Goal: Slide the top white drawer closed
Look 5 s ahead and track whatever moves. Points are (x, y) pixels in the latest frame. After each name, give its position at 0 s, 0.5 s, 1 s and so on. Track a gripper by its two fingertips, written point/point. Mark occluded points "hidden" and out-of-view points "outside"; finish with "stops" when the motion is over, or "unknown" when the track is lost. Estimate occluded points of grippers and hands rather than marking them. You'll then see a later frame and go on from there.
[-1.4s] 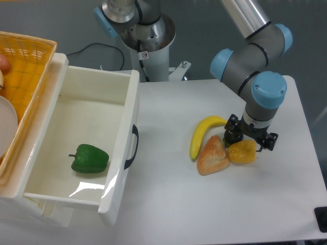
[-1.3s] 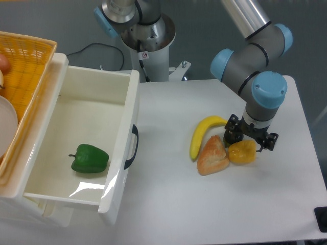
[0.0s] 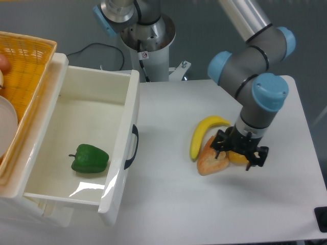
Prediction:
white drawer with black handle: (85, 143) (85, 143) (85, 143) (85, 143) (85, 143) (83, 143) (79, 142) (73, 141) (63, 139) (52, 138) (42, 137)
green bell pepper: (90, 159) (90, 159) (90, 159) (90, 159) (90, 159) (89, 159) (85, 158) (78, 157) (68, 156) (56, 154) (46, 153)
gripper: (247, 166)/(219, 156) (218, 161)/(200, 158) (176, 161)/(175, 160) (158, 150)/(157, 149) (147, 144)/(147, 144) (141, 141)/(140, 141) (135, 140)/(134, 139) (130, 138)/(129, 137) (120, 135)/(119, 135) (108, 135)/(106, 134) (99, 134)/(97, 133)

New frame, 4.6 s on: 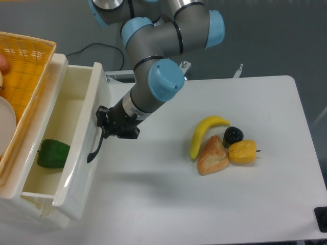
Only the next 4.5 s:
white drawer with black handle: (51, 138) (41, 137) (33, 136) (29, 135) (26, 135) (22, 134) stops
green bell pepper: (55, 154) (45, 153) (36, 152) hidden hidden hidden hidden hidden hidden hidden
gripper: (106, 135)/(105, 134) (97, 134)/(95, 132) (89, 132)/(87, 131) (83, 131)/(81, 129) (78, 129)/(76, 128) (90, 134)/(82, 128) (165, 153)/(137, 141) (226, 159)/(198, 149) (264, 144)/(237, 133) (287, 147)/(260, 135)

